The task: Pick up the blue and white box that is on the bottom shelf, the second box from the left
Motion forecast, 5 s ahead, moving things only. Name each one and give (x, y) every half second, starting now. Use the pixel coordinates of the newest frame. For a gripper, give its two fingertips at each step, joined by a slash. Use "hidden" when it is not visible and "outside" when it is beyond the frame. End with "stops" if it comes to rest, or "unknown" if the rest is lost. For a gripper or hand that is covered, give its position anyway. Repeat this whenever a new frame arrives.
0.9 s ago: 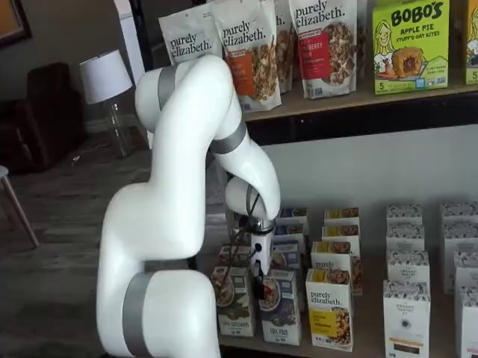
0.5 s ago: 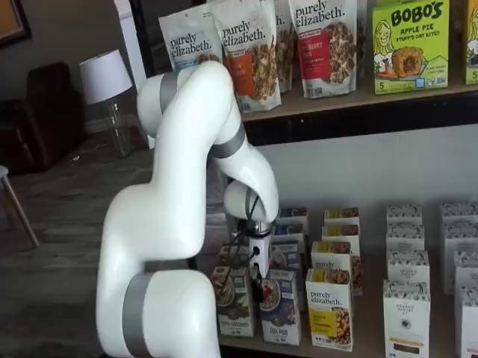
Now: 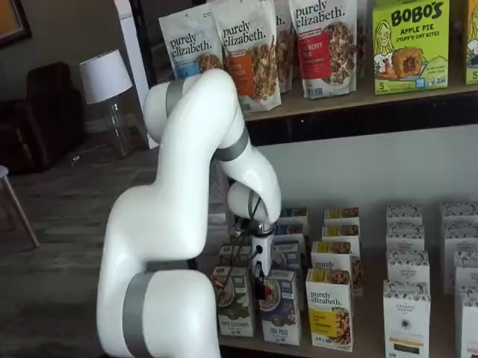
gripper: (261, 295)/(266, 274) (262, 287)/(268, 266) (265, 281)/(270, 262) (269, 282)/(273, 263) (271, 285)/(275, 266) (271, 288)/(275, 268) (271, 290)/(276, 271) (271, 292)/(276, 272) (271, 293)/(275, 275) (273, 294)/(276, 278) (273, 293)/(275, 281)

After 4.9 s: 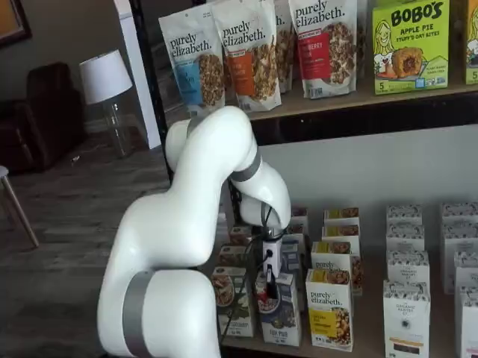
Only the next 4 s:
blue and white Flax Plus box: (279, 309) (277, 310) (274, 315) (270, 320) (264, 327) (259, 330) (252, 318) (245, 299) (239, 279)
gripper: (272, 293)/(275, 281) (271, 294)/(274, 282) (268, 297)/(271, 285) (264, 302)/(267, 289) (258, 310)/(261, 297) (252, 312)/(256, 298) (243, 300)/(248, 287) (237, 278)/(242, 265) (231, 255)/(237, 243)

